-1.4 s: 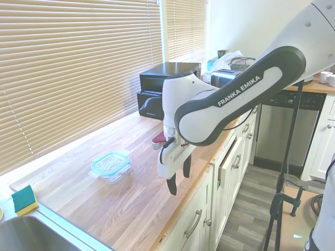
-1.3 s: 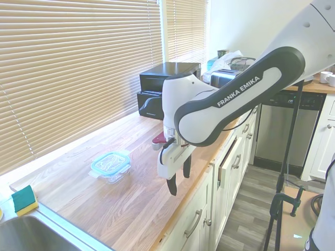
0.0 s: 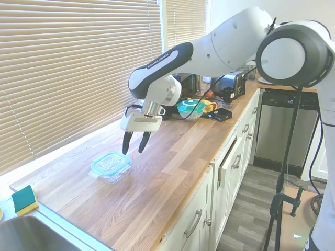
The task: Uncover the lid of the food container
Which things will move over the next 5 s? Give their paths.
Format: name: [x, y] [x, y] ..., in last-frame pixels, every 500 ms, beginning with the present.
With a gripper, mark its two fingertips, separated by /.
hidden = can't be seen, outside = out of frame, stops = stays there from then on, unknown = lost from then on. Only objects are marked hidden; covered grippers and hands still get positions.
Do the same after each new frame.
clear container lid with blue rim: [110, 163] [110, 163] [110, 163] [110, 163] [110, 163] [108, 162] [106, 162] [102, 162] [98, 171] [102, 197] [105, 212]
robot gripper: [125, 154]/[140, 153] [118, 156]/[134, 158] [114, 157]/[130, 160] [118, 155]/[132, 162] [118, 154]/[130, 159] [116, 151]/[124, 155] [114, 147]/[119, 150] [106, 145]/[110, 146] [94, 156]/[98, 155] [112, 196]/[113, 191] [123, 220]/[121, 212]

